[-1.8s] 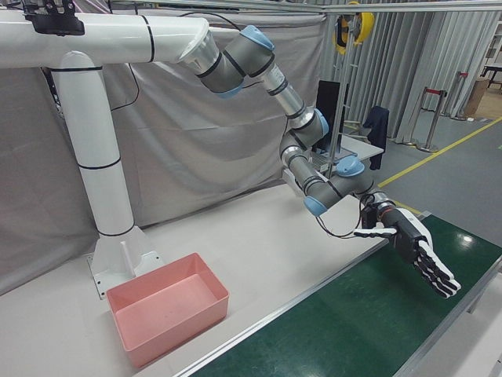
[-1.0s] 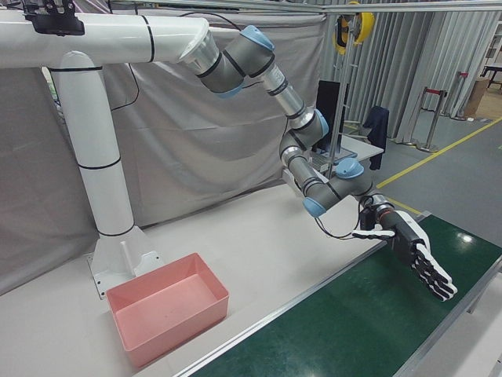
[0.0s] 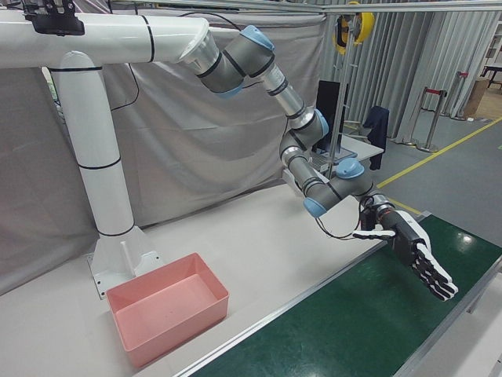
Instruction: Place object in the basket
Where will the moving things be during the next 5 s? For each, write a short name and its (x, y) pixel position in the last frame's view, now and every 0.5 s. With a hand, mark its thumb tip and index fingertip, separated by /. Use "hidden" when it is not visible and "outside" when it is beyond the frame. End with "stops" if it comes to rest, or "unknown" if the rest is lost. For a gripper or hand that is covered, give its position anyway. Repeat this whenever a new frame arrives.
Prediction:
drink bottle with yellow cap: hidden hidden hidden hidden hidden hidden (215, 375) (228, 373) (242, 372) (254, 369) (264, 366)
five-fingered robot hand: (353, 234)/(457, 290) (353, 234)/(458, 291) (353, 235)/(458, 292) (353, 235)/(458, 293) (341, 244)/(445, 310) (329, 253)/(432, 329) (318, 262)/(421, 346) (313, 269)/(425, 355) (306, 277)/(422, 365) (295, 285)/(408, 374) (289, 296)/(395, 375)

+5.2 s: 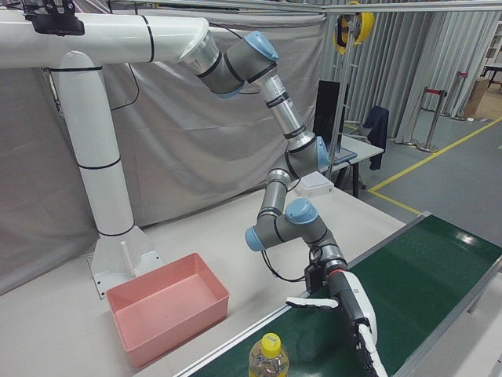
drink bottle with yellow cap: (268, 364) (277, 360) (286, 356) (295, 351) (285, 329) (274, 305) (248, 276) (219, 259) (199, 264) (181, 268) (179, 273)
five-fingered robot hand: (286, 301)/(389, 375) (274, 309)/(368, 375) (263, 316)/(348, 375) (251, 324)/(327, 375) (248, 311)/(301, 349) (245, 296)/(275, 319) (223, 271)/(240, 287) (197, 252)/(209, 269) (177, 253)/(188, 274) (160, 252)/(169, 281) (162, 236)/(169, 297)

